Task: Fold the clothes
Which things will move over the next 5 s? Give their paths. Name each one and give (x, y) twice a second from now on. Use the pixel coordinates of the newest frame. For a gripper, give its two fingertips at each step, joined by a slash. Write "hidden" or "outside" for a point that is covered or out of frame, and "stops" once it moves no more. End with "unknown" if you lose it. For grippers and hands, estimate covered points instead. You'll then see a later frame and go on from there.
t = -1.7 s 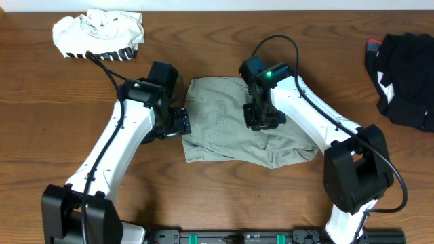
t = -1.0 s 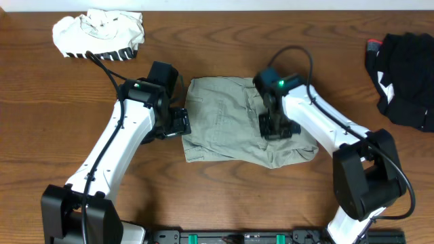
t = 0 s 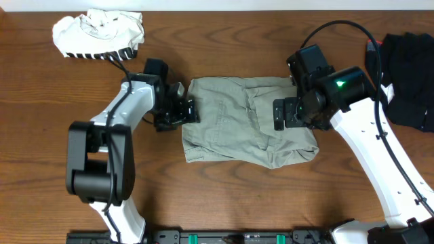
khaki shorts: (245, 121) (247, 121) (249, 122) (221, 122) (201, 121) (206, 121) (210, 119) (212, 119) (215, 120) stops
robot's left gripper: (179, 127)/(201, 121) (190, 119)/(209, 111) (210, 123)/(211, 122) (167, 124)/(167, 124) (153, 119)/(154, 118) (182, 115)/(183, 115) (201, 101)/(202, 100) (223, 109)/(224, 109) (229, 123)/(248, 112) (221, 103)/(247, 91) (138, 124)/(165, 105)
robot's right gripper: (278, 121)/(316, 120) (280, 125)/(318, 124) (279, 123)/(317, 122) (277, 118)/(314, 117) (265, 114)/(298, 113) (246, 122)/(275, 119) (232, 133)/(260, 129) (233, 132)/(260, 130) (253, 125)/(283, 127) (267, 91)/(296, 93) (214, 104)/(214, 104)

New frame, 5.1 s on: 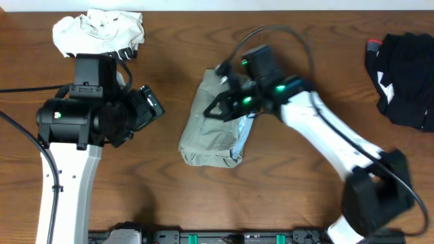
robot's left gripper: (133, 126)/(162, 106) (132, 127)/(161, 108) (132, 127)/(162, 108) (132, 127)/(162, 108) (132, 127)/(162, 108) (131, 127)/(160, 107) (131, 126)/(160, 107) (130, 121)/(161, 105) (140, 106)/(171, 98) (164, 113)/(187, 107) (175, 119)/(192, 110)
robot's right gripper: (204, 115)/(204, 115) (203, 146)/(203, 146) (199, 130)/(201, 130) (203, 156)/(205, 156) (205, 159)/(207, 159) (216, 82)/(221, 81) (214, 101)/(218, 102) (219, 78)/(229, 78) (251, 114)/(275, 123) (256, 124)/(283, 130) (256, 126)/(284, 131)

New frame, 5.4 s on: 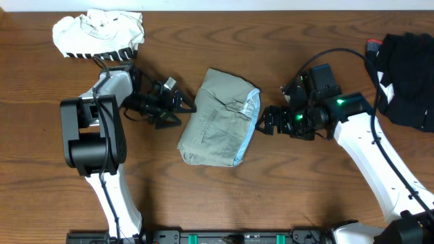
khaki shorts: (219, 119) (219, 119) (234, 118) (234, 117) (232, 93) (217, 50) (180, 26) (143, 17) (116, 19) (92, 20) (85, 29)
robot's left gripper: (182, 123)/(196, 112) (193, 128)/(204, 116) (211, 130)/(219, 124) (214, 129)/(214, 128) (214, 108)/(214, 108) (200, 57)/(201, 57) (159, 25)/(160, 25) (127, 16)/(128, 15) (102, 19)/(102, 18) (82, 17)/(82, 15) (101, 51)/(102, 24)
robot's right gripper: (256, 126)/(284, 131) (256, 126)/(284, 131) (253, 133)/(280, 137) (253, 139)/(278, 145) (253, 142)/(279, 148) (255, 144)/(281, 150) (259, 146)/(285, 153) (260, 147)/(287, 155) (261, 148)/(287, 156) stops

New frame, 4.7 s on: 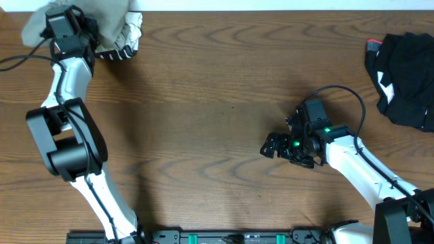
khaki shorts: (83, 20) (87, 35) (88, 20) (92, 38) (92, 39) (92, 39) (92, 39) (92, 39) (92, 39) (95, 34) (99, 29)
robot's left gripper: (90, 27)/(90, 23) (105, 50)/(106, 23) (98, 33)/(101, 4) (94, 13)/outside (79, 43)/(79, 42) (86, 82)/(86, 81) (85, 90)/(85, 90) (80, 89)/(80, 89) (80, 78)/(80, 77) (87, 64)/(87, 64) (85, 52)/(85, 52)

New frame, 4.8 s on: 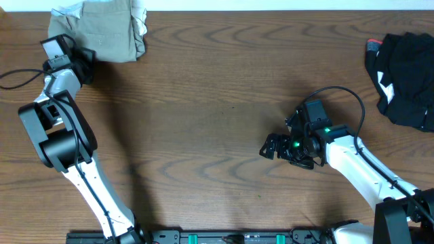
khaki shorts: (97, 30) (101, 26) (106, 22) (102, 22) (101, 23) (103, 24) (104, 26) (104, 27) stops
robot's left gripper: (90, 61)/(90, 60) (87, 44)/(87, 44) (101, 35)/(101, 35) (87, 39)/(88, 37) (83, 36)/(84, 34) (83, 47)/(93, 37) (66, 44)/(87, 22) (60, 29)/(82, 6) (73, 14)/outside (84, 33)/(109, 20) (84, 30)/(110, 19)

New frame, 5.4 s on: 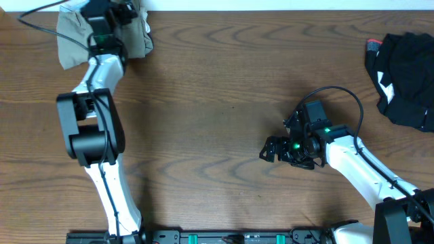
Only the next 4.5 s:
robot's left gripper: (94, 3)/outside (99, 28)/(126, 19) (99, 14)/(126, 7) (108, 18)/(135, 11) (119, 25)/(146, 21) outside (72, 21)/(100, 12) (85, 12)/(113, 5) (112, 6)/(140, 1) (114, 21)/(142, 15)

